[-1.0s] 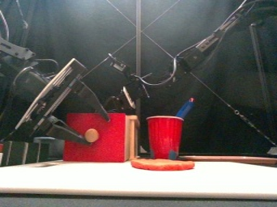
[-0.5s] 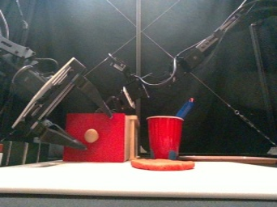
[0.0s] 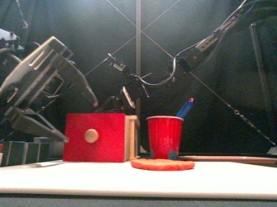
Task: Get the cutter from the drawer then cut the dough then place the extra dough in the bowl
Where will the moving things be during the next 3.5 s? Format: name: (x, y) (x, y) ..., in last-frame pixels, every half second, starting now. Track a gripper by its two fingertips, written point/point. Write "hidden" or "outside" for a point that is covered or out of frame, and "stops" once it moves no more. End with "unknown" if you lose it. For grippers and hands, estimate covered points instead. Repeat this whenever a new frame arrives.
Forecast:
round metal cutter with handle: hidden hidden hidden hidden hidden (107, 95) (165, 90) (205, 124)
left gripper: (96, 106)/(68, 141) (86, 6)/(94, 43) (73, 10)/(82, 42) (71, 17)/(80, 47) (71, 22)/(79, 52) (72, 32)/(78, 61) (76, 45)/(79, 71) (84, 52)/(83, 77)
right gripper: (96, 118)/(95, 116) (89, 92)/(87, 90) (103, 105)/(100, 103) (102, 121)/(99, 119) (106, 122)/(103, 121) (111, 90)/(108, 87) (170, 77)/(167, 74) (207, 107)/(203, 105)

